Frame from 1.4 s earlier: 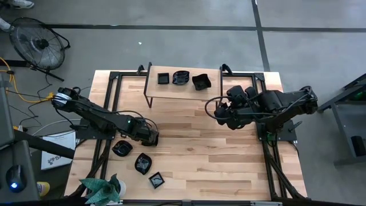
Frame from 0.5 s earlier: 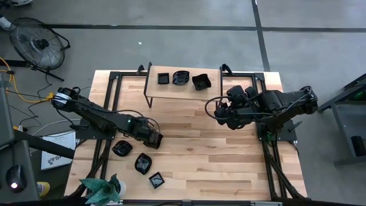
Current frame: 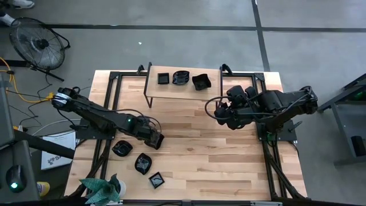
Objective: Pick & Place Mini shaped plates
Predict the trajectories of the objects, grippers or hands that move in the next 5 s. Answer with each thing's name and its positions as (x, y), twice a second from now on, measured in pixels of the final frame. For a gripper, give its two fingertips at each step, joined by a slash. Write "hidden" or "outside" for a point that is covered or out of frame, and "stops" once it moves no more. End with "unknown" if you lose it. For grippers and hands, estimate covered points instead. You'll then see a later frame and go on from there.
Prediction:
black flared square dish: (154, 140) (160, 139) (165, 138) (170, 137) (173, 123) (175, 110) (176, 100) stops
robot's left gripper: (149, 136)/(149, 136) (154, 135)/(154, 135) (160, 132)/(160, 132) (164, 130)/(164, 130) (170, 120)/(170, 120) (169, 103)/(169, 103) (166, 97)/(166, 97) (168, 95)/(168, 95) stops
robot's right gripper: (220, 102)/(228, 97) (220, 102)/(228, 97) (220, 102)/(228, 97) (221, 105)/(228, 100) (220, 116)/(227, 111) (208, 114)/(215, 109) (195, 111)/(200, 105) (187, 107)/(192, 101) (184, 101)/(189, 96) (182, 100)/(186, 96) (184, 97)/(184, 97)

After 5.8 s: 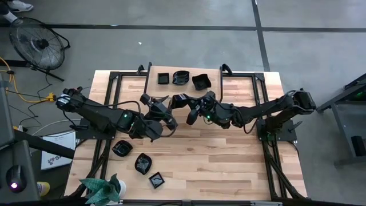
black flared square dish: (180, 101) (185, 92) (199, 79) (203, 74) (201, 75) (200, 78) (200, 79) stops
robot's left gripper: (169, 96)/(174, 101) (163, 97)/(168, 104) (154, 93)/(159, 101) (147, 96)/(152, 103) (147, 103)/(151, 109) (145, 108)/(149, 114) (143, 107)/(146, 113) (142, 107)/(146, 112) (143, 108)/(146, 114) (143, 109)/(146, 115) (141, 114)/(144, 119)
robot's right gripper: (184, 97)/(184, 97) (190, 88)/(190, 88) (204, 72)/(204, 72) (209, 63)/(209, 63) (204, 71)/(204, 71) (202, 75)/(202, 75) (203, 76)/(203, 76) (204, 76)/(204, 76) (204, 77)/(206, 76) (205, 74)/(208, 72) (213, 68)/(217, 65)

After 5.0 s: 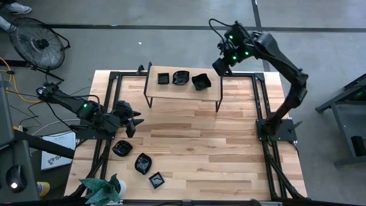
black oval dish: (122, 148) (122, 148) (122, 148) (122, 148) hidden hidden hidden (125, 135) (144, 123) (168, 107) (182, 92)
robot's left gripper: (141, 114)/(144, 119) (134, 128)/(137, 132) (130, 142)/(134, 147) (126, 153)/(131, 157) (125, 153)/(130, 157) (126, 154)/(128, 156) (127, 155)/(127, 155) (133, 148)/(133, 148) (154, 134)/(154, 134) (174, 119)/(174, 119) (181, 98)/(181, 98)
robot's right gripper: (213, 68)/(217, 65) (218, 81)/(223, 77) (218, 99)/(221, 94) (219, 103)/(222, 97) (219, 105)/(222, 99) (219, 105)/(221, 99) (219, 105)/(221, 99) (217, 107)/(219, 101) (216, 109)/(218, 103) stops

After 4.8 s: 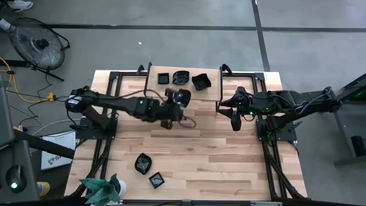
black oval dish: (182, 98) (182, 82) (182, 76) (182, 75) (180, 76) stops
robot's left gripper: (179, 105)/(179, 105) (183, 80)/(183, 80) (182, 75)/(182, 75) (186, 77)/(186, 77) (184, 79)/(184, 79) (182, 81)/(182, 81) (181, 80)/(181, 80) (181, 82)/(181, 82) (181, 82)/(181, 82) (180, 82)/(180, 82) (179, 80)/(181, 81)

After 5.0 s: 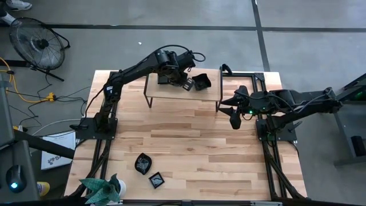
robot's left gripper: (179, 80)/(181, 81) (179, 78)/(181, 79) (172, 77)/(174, 78) (171, 90)/(173, 92) (162, 112)/(164, 113) (148, 141)/(150, 142) (139, 154)/(142, 155) (136, 157)/(141, 158) (137, 161)/(144, 162) (138, 163)/(144, 164) (140, 164)/(141, 164)
robot's right gripper: (218, 109)/(220, 104) (219, 110)/(221, 104) (223, 108)/(225, 103) (232, 105)/(234, 99) stops

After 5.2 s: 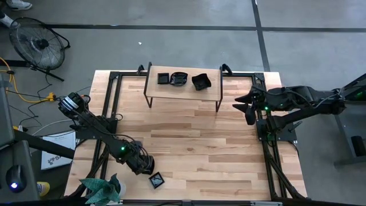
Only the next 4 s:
black leaf-shaped dish: (146, 164) (150, 153) (164, 124) (178, 106) (180, 105) (180, 105) (180, 105) (179, 109) (184, 96)
robot's left gripper: (141, 164)/(141, 164) (144, 153)/(144, 153) (157, 122)/(157, 122) (170, 103)/(170, 103) (172, 102)/(172, 102) (172, 102)/(172, 102) (172, 102)/(172, 102) (171, 103)/(176, 107) (164, 98)/(169, 105)
robot's right gripper: (232, 106)/(234, 101) (228, 102)/(230, 97) (212, 102)/(215, 96) (193, 112)/(197, 106) (188, 111)/(192, 106) (187, 108)/(189, 106) (187, 107)/(187, 107) (185, 107)/(185, 107) (190, 95)/(190, 95)

